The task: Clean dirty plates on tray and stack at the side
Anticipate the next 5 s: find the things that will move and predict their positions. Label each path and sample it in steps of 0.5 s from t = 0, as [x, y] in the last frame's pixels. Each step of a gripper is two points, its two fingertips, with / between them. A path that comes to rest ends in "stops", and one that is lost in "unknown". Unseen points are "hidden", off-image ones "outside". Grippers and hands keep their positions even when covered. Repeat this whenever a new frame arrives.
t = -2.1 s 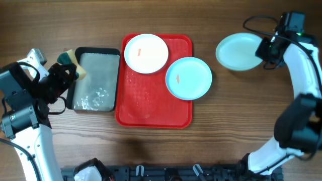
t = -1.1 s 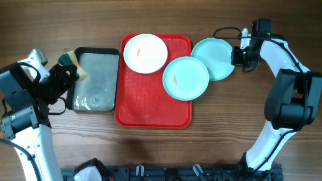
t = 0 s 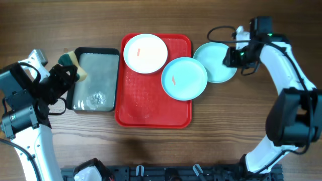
light blue plate: [184, 78] [184, 78] [184, 79] [180, 83] [167, 95] [156, 95] [156, 95] [155, 95] [154, 95] [151, 92] [151, 87]
white plate: [146, 53] [146, 53] [146, 53] [146, 53] [146, 53] [146, 53] [146, 53] [146, 53] [146, 53] [145, 50] [144, 46]
yellow and green sponge: [72, 66] [73, 67] [73, 68] [74, 68] [79, 69] [100, 73] [114, 80] [129, 87] [140, 93] stops
robot's left gripper: [76, 68]/[76, 68] [76, 68]/[76, 68] [76, 68]/[76, 68] [76, 69]/[76, 69] [82, 69]/[82, 69] [103, 74]/[103, 74] [129, 85]/[129, 85] [142, 94]/[142, 94] stops
robot's right gripper: [222, 64]/[229, 65] [206, 73]/[214, 71] [205, 73]/[211, 72] [202, 80]/[202, 80] [188, 92]/[188, 92] [176, 90]/[179, 90] [173, 84]/[178, 84] [172, 82]/[179, 80] [170, 87]/[173, 86] [171, 87]/[171, 87] [171, 90]/[175, 90]

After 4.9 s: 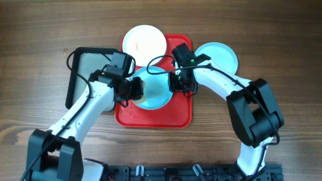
yellow and green sponge: [138, 92] [136, 89] [138, 88] [138, 89] [137, 89] [137, 89] [138, 89] [138, 89] [140, 89] [145, 90] [148, 90]
robot's left gripper: [140, 92]/[140, 92] [137, 88]/[137, 88] [141, 88]/[141, 88] [140, 90]/[140, 90] [137, 89]/[137, 89] [139, 89]/[139, 89] [139, 89]/[139, 89] [140, 89]/[140, 89] [143, 89]/[143, 89] [150, 90]/[150, 90] [150, 90]/[150, 90]

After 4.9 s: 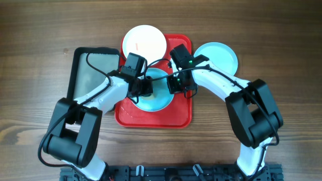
yellow and green sponge: [147, 90] [148, 90] [155, 91] [151, 90] [147, 89] [143, 91] [138, 93] [142, 94] [149, 94] [157, 94] [153, 89]
robot's left gripper: [150, 90]/[150, 90] [151, 90]/[151, 90] [158, 92]/[158, 92] [158, 92]/[158, 92] [146, 85]/[146, 85] [144, 89]/[144, 89] [137, 94]/[137, 94] [144, 95]/[144, 95] [151, 94]/[151, 94] [161, 95]/[161, 95] [161, 93]/[161, 93]

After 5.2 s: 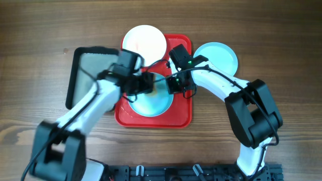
light blue plate: [150, 95] [150, 95] [150, 95] [149, 91] [146, 83] [140, 74] [119, 66] [98, 58] [89, 55] [95, 66] [125, 59]
yellow and green sponge: [149, 84] [116, 82] [82, 79] [79, 78] [74, 74] [71, 71] [74, 72] [76, 72] stops
robot's left gripper: [151, 85]/[151, 85] [108, 75]/[108, 75] [81, 78]/[81, 78] [81, 80]/[81, 80] [73, 73]/[73, 73] [76, 73]/[76, 73] [81, 76]/[81, 75] stops
robot's right gripper: [171, 91]/[171, 91] [170, 91]/[171, 91] [170, 91]/[172, 91] [170, 91]/[171, 91] [171, 83]/[171, 82] [162, 68]/[162, 68] [133, 56]/[133, 55] [113, 47]/[113, 47] [107, 40]/[107, 40] [111, 53]/[111, 53] [148, 51]/[148, 51]

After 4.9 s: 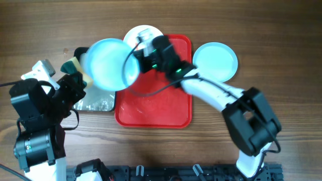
light blue plate: [112, 64] [178, 40] [213, 53] [219, 59] [216, 61] stops
white plate: [144, 46] [144, 46] [144, 46] [144, 46] [144, 46] [144, 46] [144, 46] [144, 46] [146, 60] [150, 70] [155, 80]
robot's right gripper: [135, 53]/[136, 53] [201, 41]/[202, 41] [236, 55]/[236, 55] [241, 59]/[243, 60] [226, 59]/[236, 60] [186, 43]/[195, 42] [161, 45]/[172, 42] [161, 46]/[169, 44] [165, 52]/[165, 52] [177, 69]/[177, 69] [175, 79]/[179, 79]

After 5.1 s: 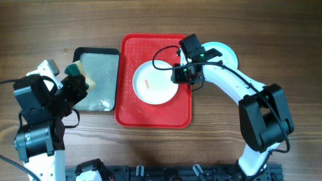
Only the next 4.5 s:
white plate: [155, 82] [155, 82] [155, 82] [155, 82] [155, 82] [155, 82] [155, 82] [153, 82] [148, 82] [144, 81]
yellow and green sponge: [80, 75] [111, 79] [142, 82] [144, 85] [145, 84] [146, 83] [146, 84] [145, 84] [145, 83] [142, 79]
robot's left gripper: [83, 77]/[83, 77] [113, 79]/[113, 79] [144, 83]/[144, 83] [145, 86]/[145, 86] [145, 86]/[145, 86] [146, 84]/[146, 84] [146, 85]/[146, 85] [145, 85]/[145, 85] [145, 85]/[145, 85] [143, 81]/[143, 81]
robot's right gripper: [171, 79]/[179, 80] [176, 60]/[193, 61] [176, 55]/[198, 56] [175, 52]/[197, 54] [175, 52]/[197, 54] [178, 61]/[192, 63] [167, 73]/[183, 70] [171, 74]/[181, 72] [173, 81]/[173, 81] [161, 80]/[163, 81]

